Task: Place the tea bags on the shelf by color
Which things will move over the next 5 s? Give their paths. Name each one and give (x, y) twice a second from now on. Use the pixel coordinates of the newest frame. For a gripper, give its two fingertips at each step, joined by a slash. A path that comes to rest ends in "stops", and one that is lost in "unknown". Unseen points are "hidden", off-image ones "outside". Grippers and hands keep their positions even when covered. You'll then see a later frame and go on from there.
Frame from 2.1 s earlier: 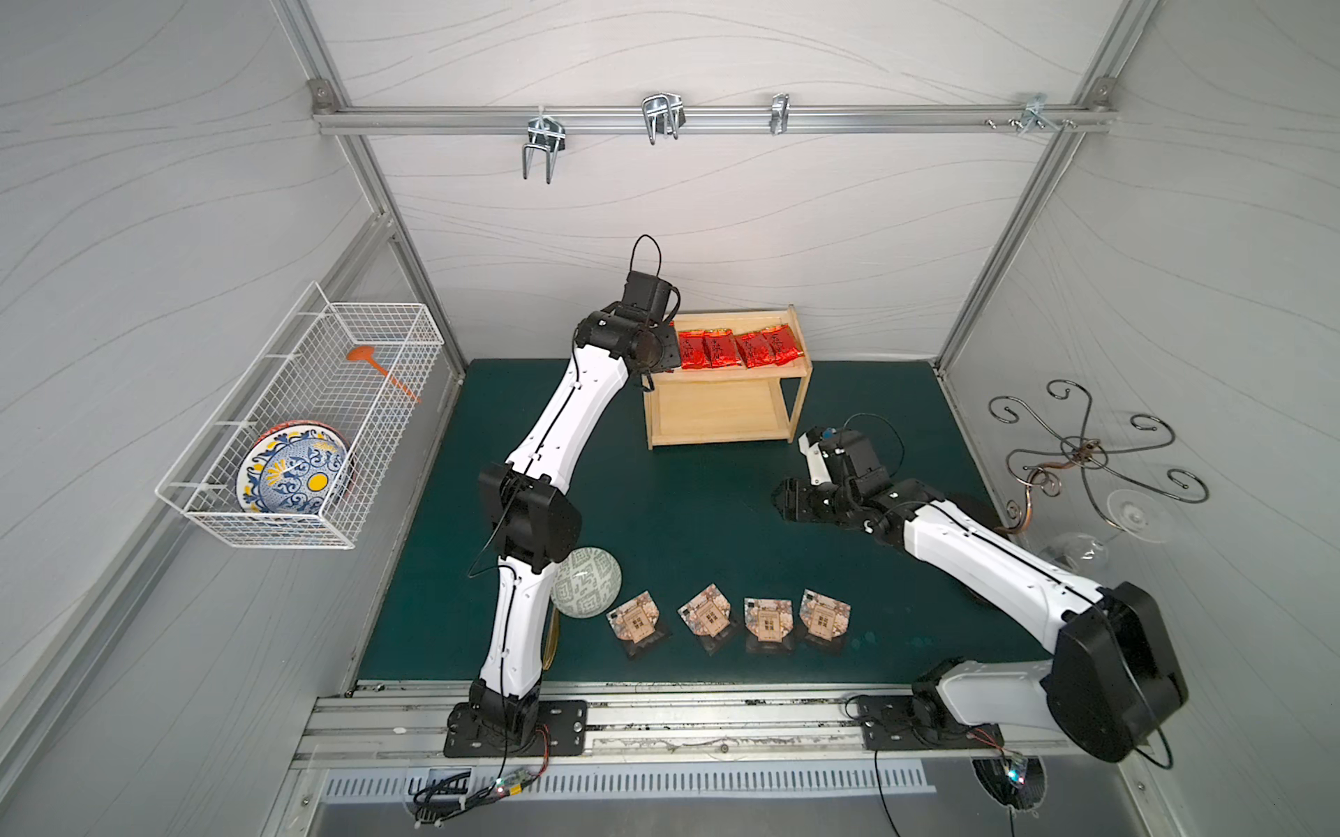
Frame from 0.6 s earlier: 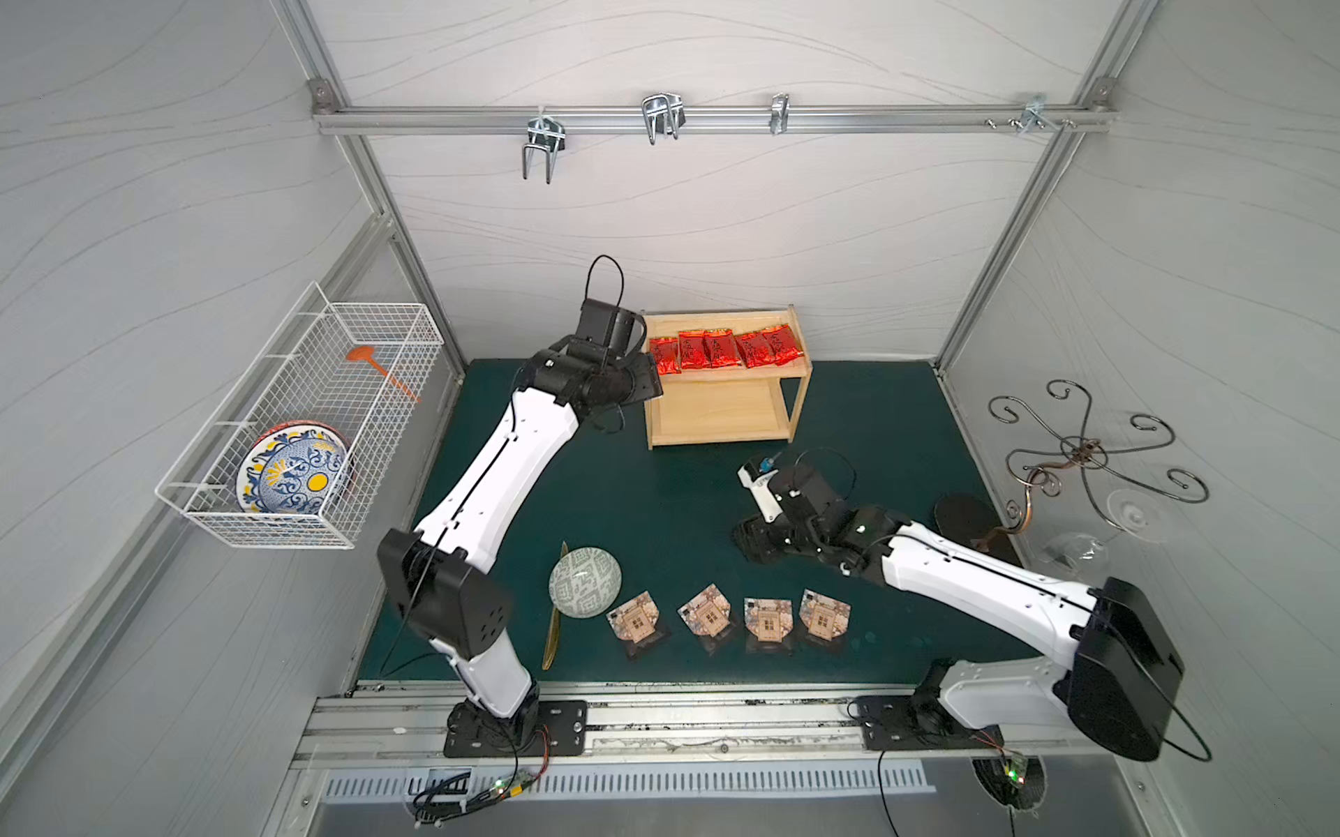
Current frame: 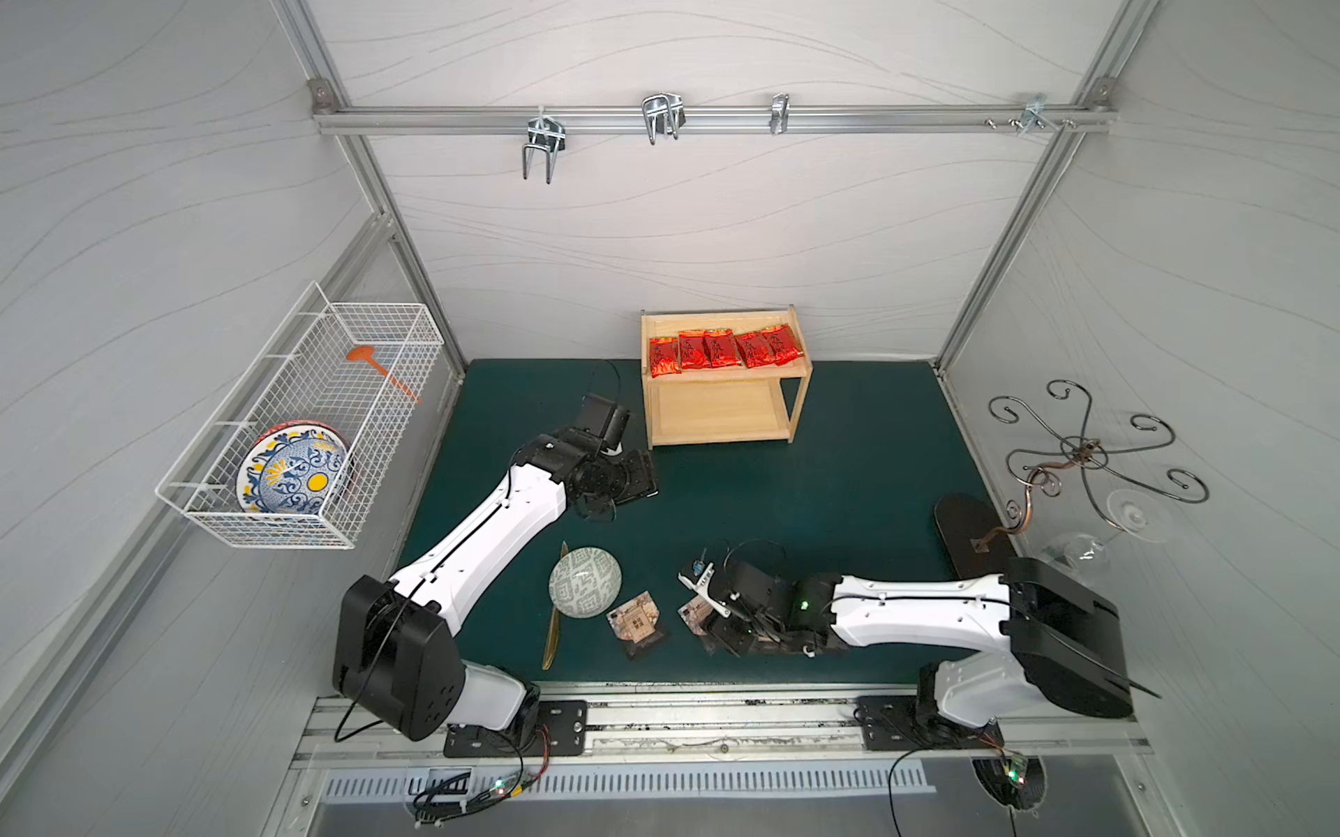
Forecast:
beige and black tea bag: (703, 615) (702, 601) (700, 587) (702, 572) (703, 565) (703, 565) (704, 564) (706, 560) (708, 530) (718, 476) (729, 458)
left gripper: (645, 500)/(657, 490) (648, 502)/(660, 491) (650, 504)/(663, 493) (659, 513)/(672, 503) (675, 535)/(690, 524) (681, 556)/(696, 543) (684, 562)/(695, 552) (690, 558)/(695, 552) (695, 531)/(699, 527) (707, 482)/(708, 477) (716, 465)/(716, 458)
right gripper: (706, 638)/(701, 621) (705, 624)/(701, 609) (704, 610)/(701, 597) (712, 586)/(709, 573) (727, 575)/(723, 561) (734, 577)/(730, 561) (735, 578)/(731, 561) (738, 572)/(733, 555) (754, 539)/(746, 522) (769, 491)/(760, 474) (754, 477)/(747, 458)

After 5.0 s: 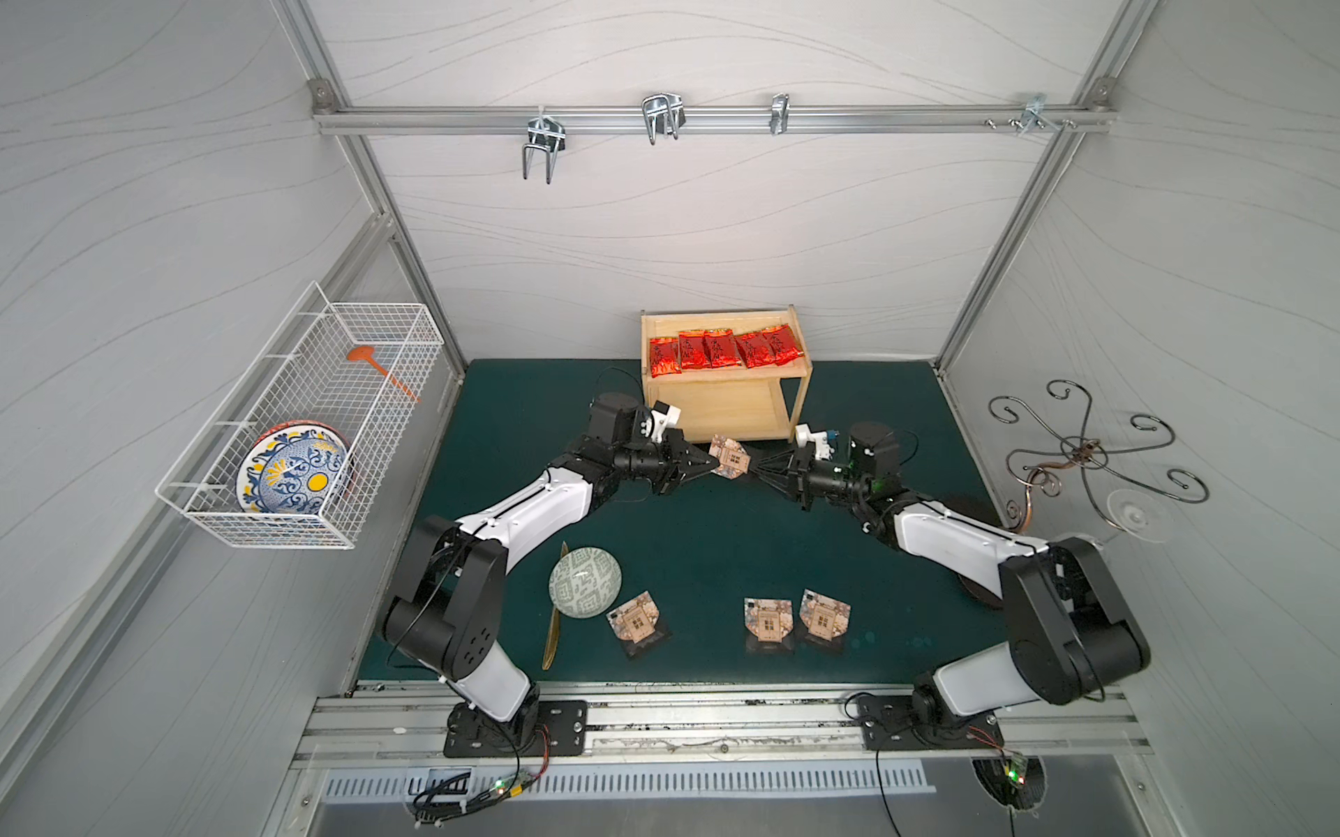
beige and black tea bag: (729, 458) (727, 467) (708, 451) (695, 427) (686, 426) (682, 426) stops
left gripper: (716, 465)/(716, 458) (695, 483)/(708, 465) (622, 500)/(633, 484) (609, 519)/(622, 504) stops
right gripper: (754, 477)/(747, 458) (750, 471)/(747, 465) (725, 458)/(723, 451) (699, 437)/(699, 431) (685, 436)/(688, 430) (675, 438)/(680, 432) stops

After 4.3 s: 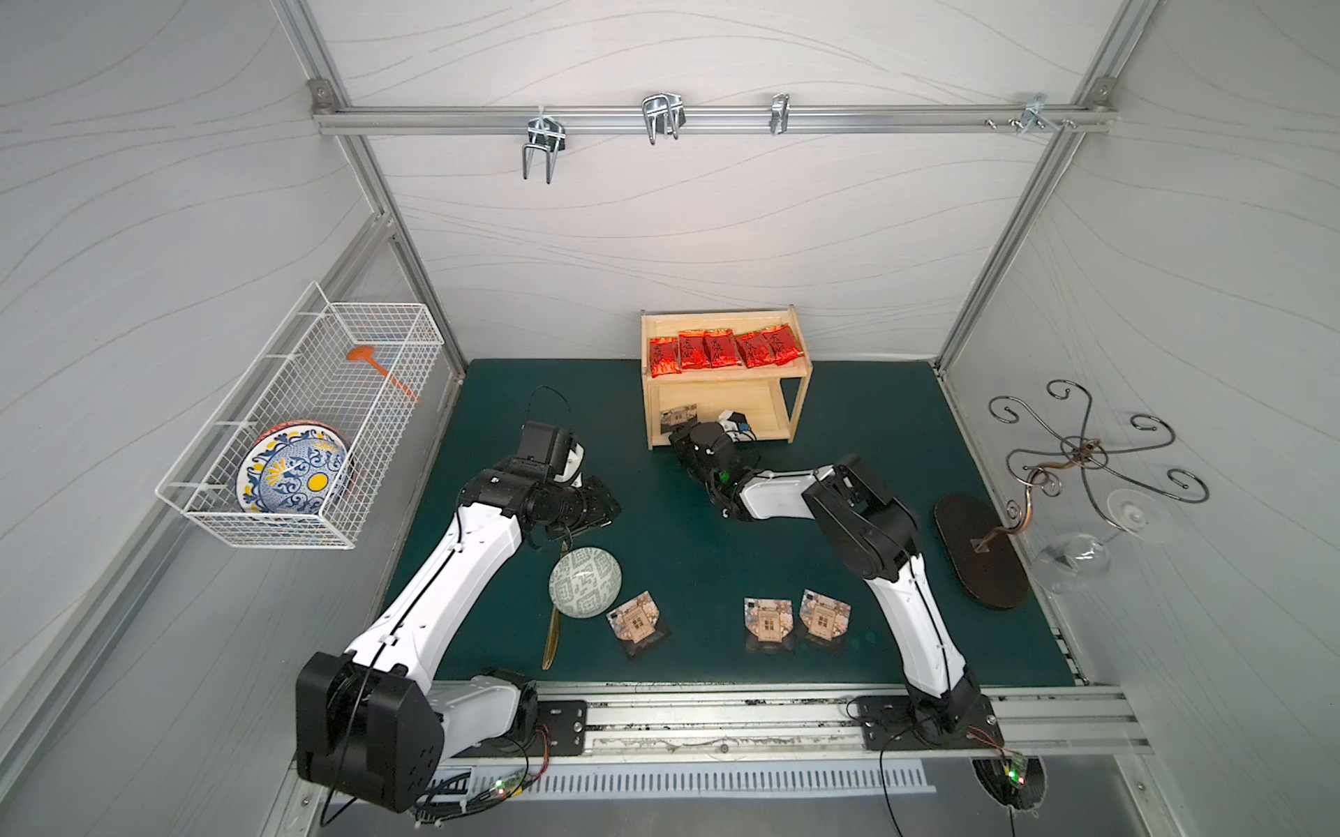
left gripper: (609, 521)/(622, 506) (609, 521)/(622, 506) (609, 521)/(622, 506) (609, 521)/(621, 507) (607, 521)/(620, 508) (637, 529)/(651, 518) (684, 538)/(701, 525) (700, 544)/(719, 531) (701, 544)/(718, 531) (703, 554)/(722, 543) (728, 581)/(749, 575)
right gripper: (670, 437)/(678, 429) (667, 438)/(675, 430) (663, 439)/(671, 431) (661, 442)/(670, 433) (660, 447)/(670, 436) (715, 525)/(715, 509) (772, 623)/(762, 604) (777, 673)/(768, 654) (757, 639)/(753, 628) (756, 597)/(752, 587) (785, 605)/(779, 590)

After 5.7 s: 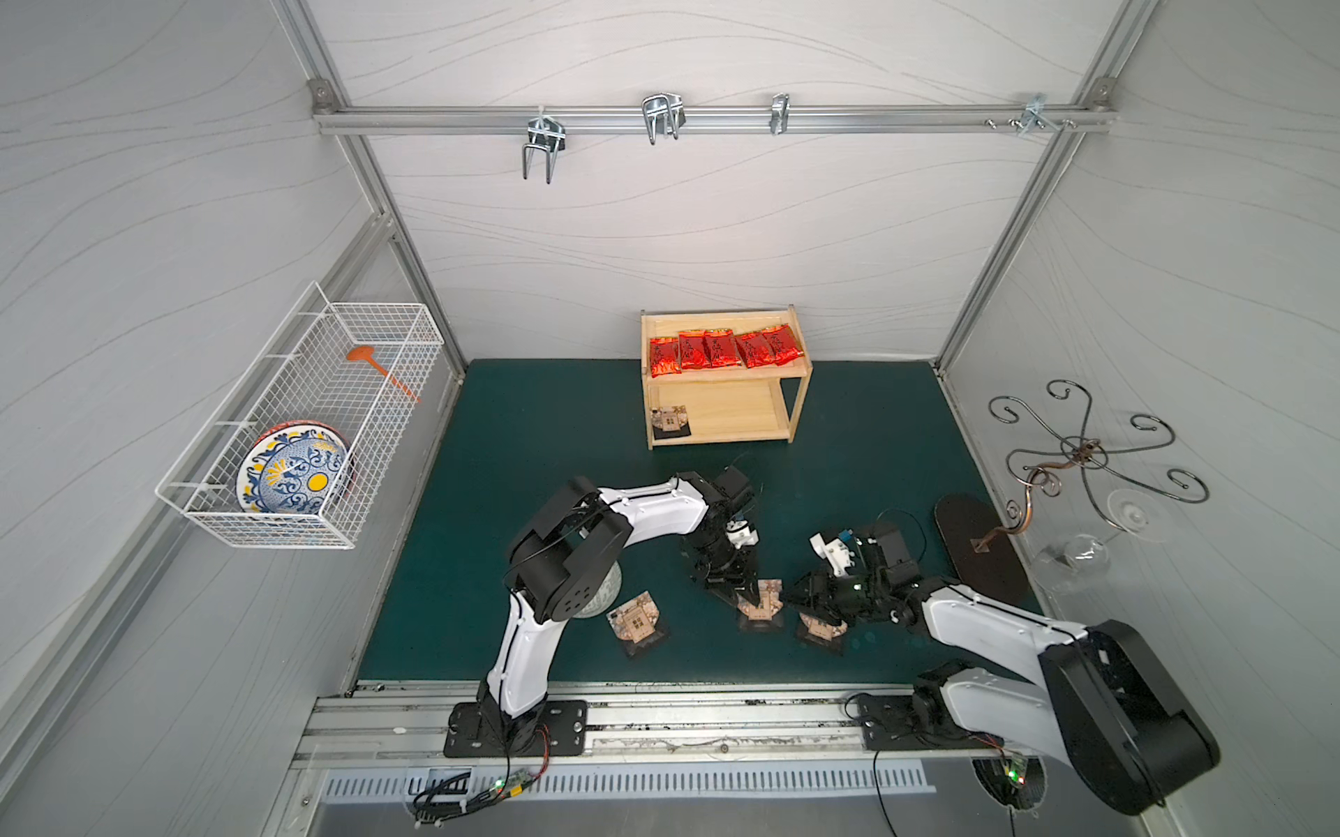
beige and black tea bag: (760, 605) (760, 603) (756, 584) (745, 552) (733, 543) (729, 530) (731, 500) (738, 469) (739, 457) stops
left gripper: (739, 603)/(760, 601) (748, 603)/(760, 601) (732, 578)/(744, 569) (709, 541)/(727, 523) (718, 534)/(730, 522) (719, 517)/(722, 511) (719, 489)/(721, 483) (724, 461)/(726, 455) (725, 450)/(727, 445) (724, 451)/(727, 446) (696, 462)/(705, 447)
right gripper: (794, 609)/(787, 592) (779, 602)/(774, 590) (770, 578)/(768, 571) (759, 545)/(759, 539) (747, 536)/(747, 528) (750, 527)/(747, 512) (753, 508)/(747, 489) (750, 489)/(747, 475) stops

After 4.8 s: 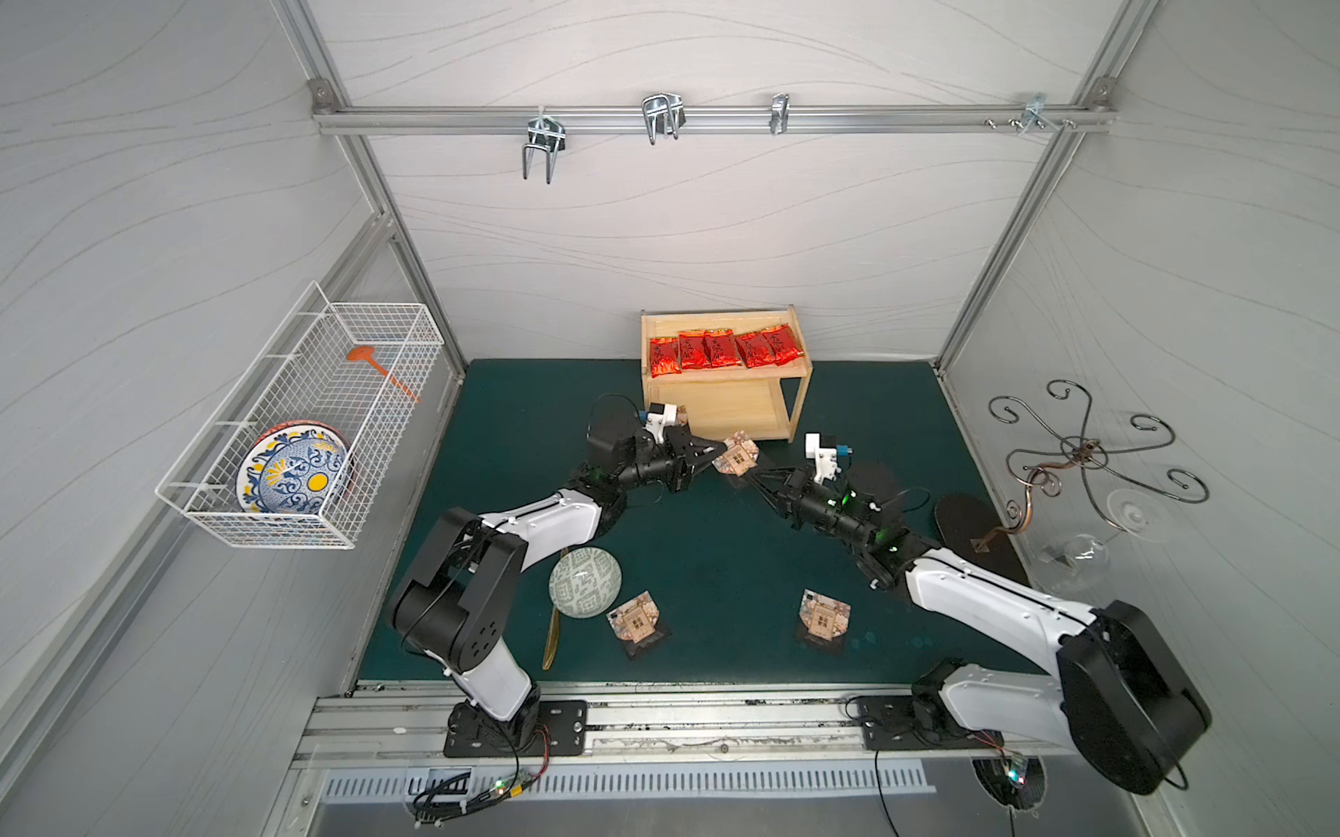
beige and black tea bag: (737, 458) (730, 455) (718, 422) (707, 412) stops
left gripper: (722, 452)/(727, 446) (660, 477)/(674, 450) (639, 493)/(654, 472) (634, 494)/(649, 473) (634, 494)/(649, 473) (634, 494)/(648, 473) (632, 494)/(645, 473) (630, 494)/(642, 473) (626, 495)/(639, 474) (615, 498)/(628, 479) (606, 500)/(619, 481)
right gripper: (756, 483)/(754, 471) (743, 470)/(743, 462) (716, 440)/(719, 434) (705, 429)/(709, 423) (703, 428)/(707, 422) (701, 426)/(706, 419) (699, 421)/(707, 412) (698, 419)/(709, 408) (699, 441)/(714, 426) (688, 525)/(692, 509) (643, 641)/(640, 627)

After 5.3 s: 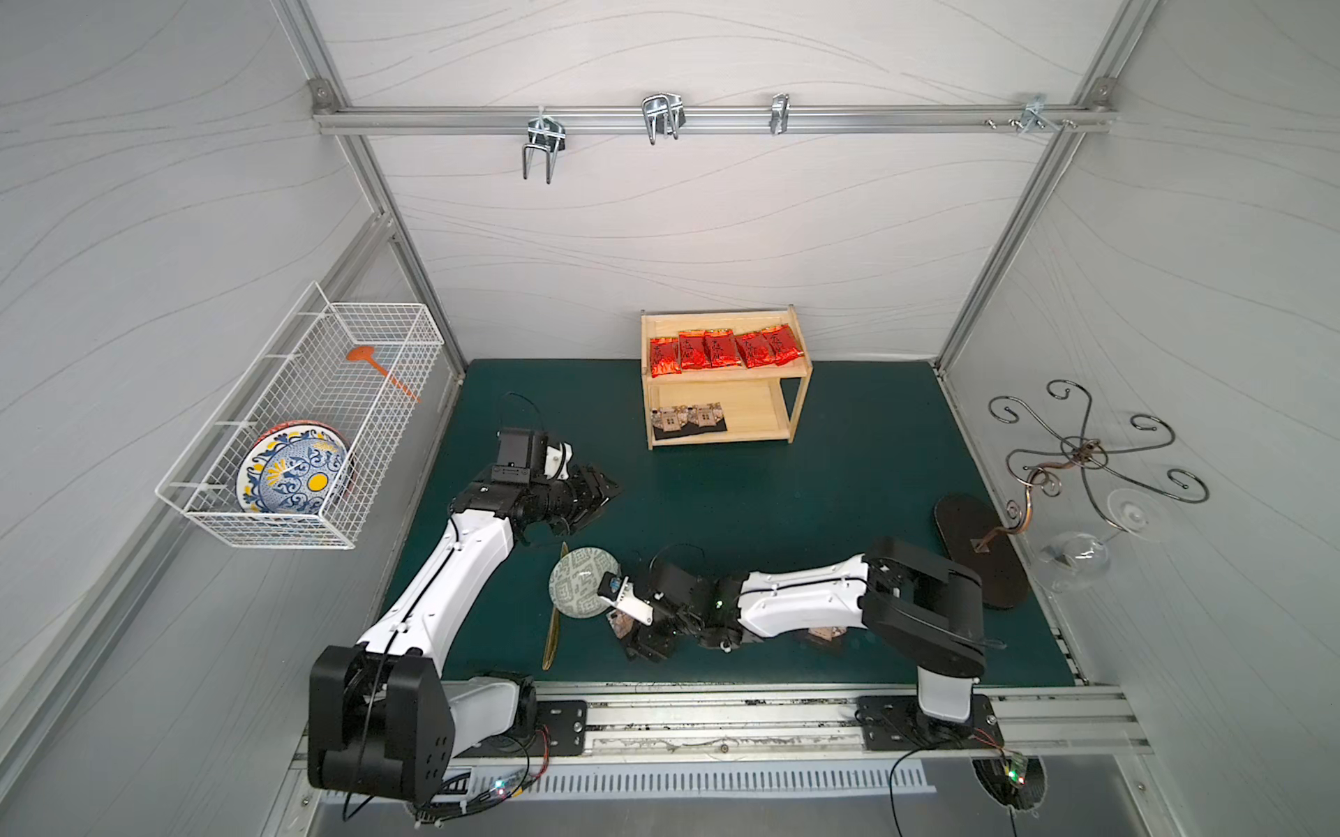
beige and black tea bag: (634, 624) (662, 588) (693, 561) (693, 563) (693, 563) (693, 563) (693, 562) (692, 550) (695, 521) stops
left gripper: (605, 502)/(618, 483) (601, 517)/(613, 500) (634, 532)/(649, 515) (670, 561)/(687, 548) (672, 559)/(689, 546) (678, 560)/(689, 552) (681, 560)/(688, 555) (674, 550)/(684, 541) (667, 521)/(683, 503) (680, 503)/(686, 496) (680, 504)/(685, 498)
right gripper: (628, 644)/(626, 632) (653, 611)/(651, 598) (693, 567)/(689, 557) (733, 555)/(729, 540) (722, 563)/(716, 550) (718, 563)/(711, 550) (713, 561)/(707, 550) (709, 547)/(707, 541) (712, 518)/(710, 511) (705, 514)/(702, 505) (708, 519)/(703, 502)

